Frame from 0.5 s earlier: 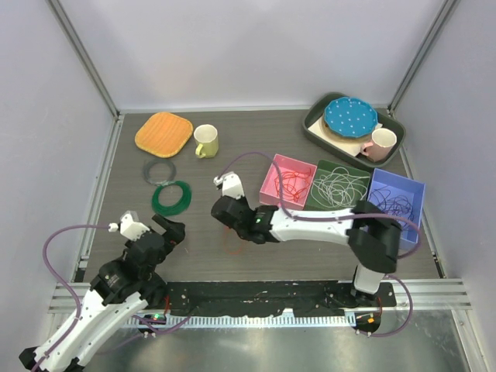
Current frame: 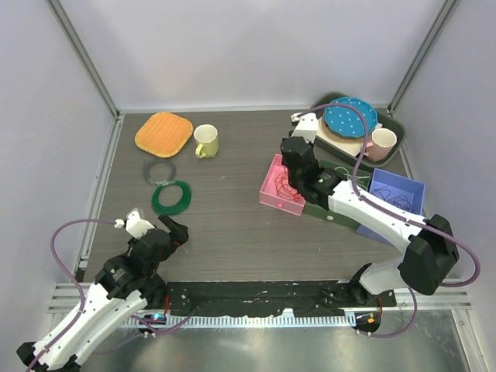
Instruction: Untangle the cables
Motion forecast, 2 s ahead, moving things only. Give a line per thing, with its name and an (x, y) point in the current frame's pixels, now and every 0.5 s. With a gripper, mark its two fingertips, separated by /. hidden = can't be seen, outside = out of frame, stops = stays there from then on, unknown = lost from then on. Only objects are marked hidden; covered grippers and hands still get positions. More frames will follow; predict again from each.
robot's left gripper: (164, 242)/(185, 227) (165, 242)/(186, 227) (166, 243)/(188, 228) (169, 239)/(193, 225) (164, 225)/(188, 210)
robot's right gripper: (292, 145)/(293, 145) (296, 160)/(297, 160) (287, 181)/(296, 181) (297, 163)/(325, 168) (329, 176)/(357, 186)

